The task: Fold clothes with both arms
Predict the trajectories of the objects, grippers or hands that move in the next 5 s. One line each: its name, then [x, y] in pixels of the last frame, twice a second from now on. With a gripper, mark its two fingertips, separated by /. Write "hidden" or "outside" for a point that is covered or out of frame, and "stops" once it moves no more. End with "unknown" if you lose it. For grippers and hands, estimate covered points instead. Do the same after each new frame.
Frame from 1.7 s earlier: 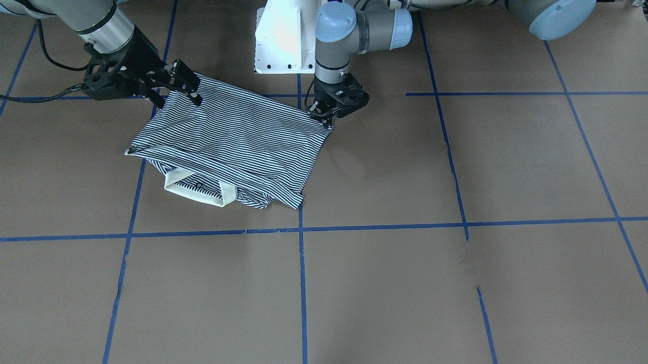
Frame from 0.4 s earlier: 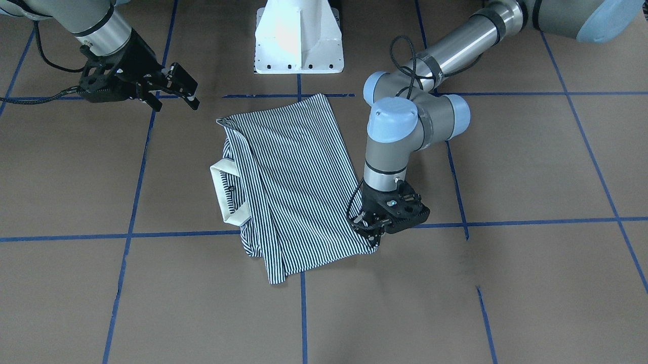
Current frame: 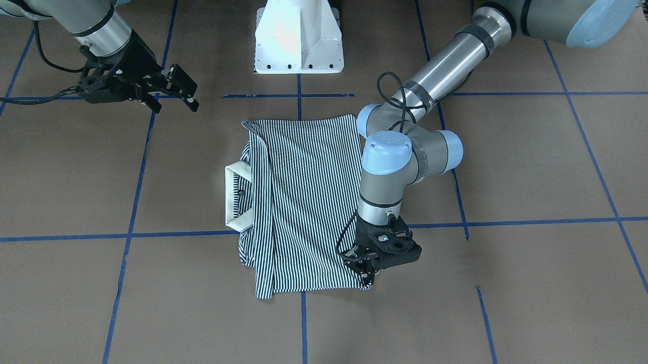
robot's left gripper: [368, 283]/[367, 283] [382, 294]/[356, 297] [397, 274]/[355, 275] [420, 223]/[378, 222] [423, 187]/[381, 184] [423, 185]/[381, 181] [422, 185]/[380, 182] [419, 184]/[377, 181] [412, 181]/[371, 178] stops
robot's right gripper: [196, 109]/[161, 111] [199, 117]/[164, 119] [226, 139]/[190, 141] [258, 142]/[221, 144] [281, 141]/[247, 145] [274, 139]/[241, 143] [267, 140]/[235, 144] [258, 145]/[225, 149] [222, 148]/[187, 153] [233, 159]/[197, 166] [275, 186]/[240, 193]

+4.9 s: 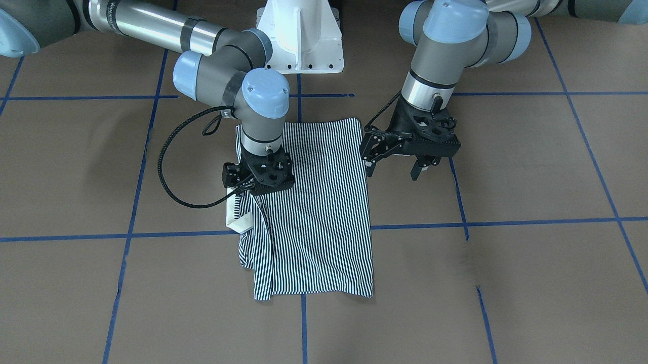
robot's left gripper: [411, 179]/[370, 175] [411, 179]/[370, 175] [411, 179]/[370, 175] [409, 178]/[368, 175] [409, 173]/[368, 169] [433, 167]/[391, 162] [453, 165]/[410, 160] [454, 164]/[410, 159] [451, 163]/[408, 158] [450, 161]/[406, 155] [433, 147]/[393, 145]
robot's right gripper: [273, 184]/[238, 192] [268, 186]/[233, 193] [256, 184]/[221, 190] [222, 186]/[185, 192] [217, 196]/[176, 203] [264, 222]/[225, 231] [270, 220]/[234, 230] [261, 219]/[226, 229] [227, 234]/[189, 246] [184, 253]/[139, 269] [218, 231]/[173, 243]

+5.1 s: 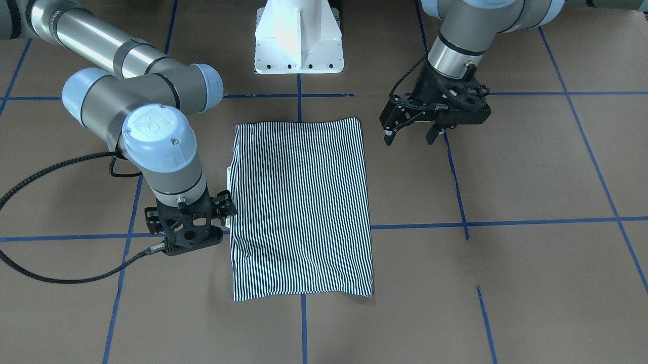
robot's left gripper: [426, 143]/[388, 144] [382, 118]/[353, 130] [370, 121]/[345, 137] [367, 118]/[343, 134] [364, 118]/[342, 132] [358, 126]/[349, 131] [352, 125]/[351, 125] stops
robot's right gripper: [221, 224]/[176, 236] [228, 171]/[186, 178] [235, 156]/[195, 160] [237, 155]/[196, 158] [237, 155]/[196, 158] [236, 155]/[196, 159] [234, 156]/[194, 159] [246, 146]/[208, 144] [274, 128]/[244, 116] [278, 133]/[256, 115] [286, 139]/[266, 118]

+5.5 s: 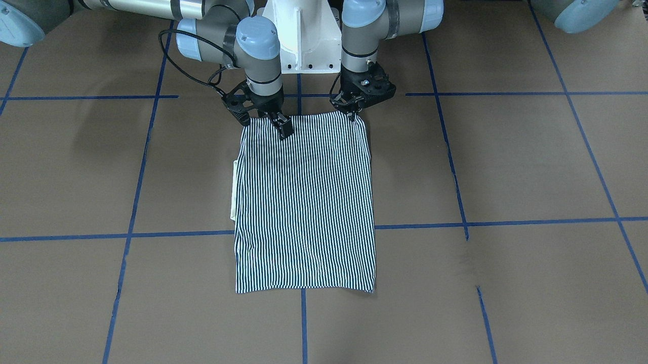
striped shirt with white collar: [304, 203] [304, 203] [304, 202] [302, 200] [301, 197] [302, 192] [305, 184] [308, 176] [311, 177] [312, 188] [314, 197]
robot's left gripper: [353, 120]/[351, 120] [352, 120]/[351, 120] [352, 119]/[351, 119] [352, 119]/[351, 119] [352, 118]/[351, 119] [348, 102]/[347, 102] [342, 78]/[341, 78] [351, 96]/[350, 96] [348, 115]/[347, 116] [361, 149]/[359, 150] [392, 212]/[379, 219]
robot's right gripper: [283, 138]/[263, 117] [280, 138]/[260, 117] [278, 139]/[259, 118] [272, 132]/[265, 124] [269, 127]/[268, 126] [269, 117]/[268, 116] [273, 97]/[272, 97] [273, 111]/[272, 110] [277, 133]/[276, 133] [283, 171]/[281, 170] [283, 242]/[270, 233]

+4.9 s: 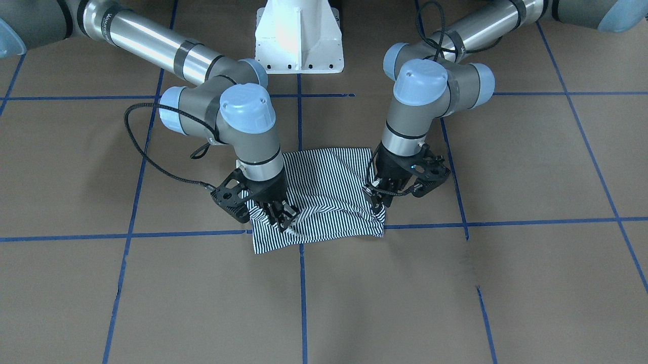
robot's left gripper: [384, 207]/[376, 212] [409, 214]/[381, 229] [431, 211]/[400, 222] [554, 213]/[512, 217] outside/[640, 185] outside outside outside stops
robot's right gripper: [284, 231]/[275, 225] [274, 271]/[245, 251] [246, 268]/[207, 253] [79, 257]/[24, 253] outside outside outside outside outside outside outside

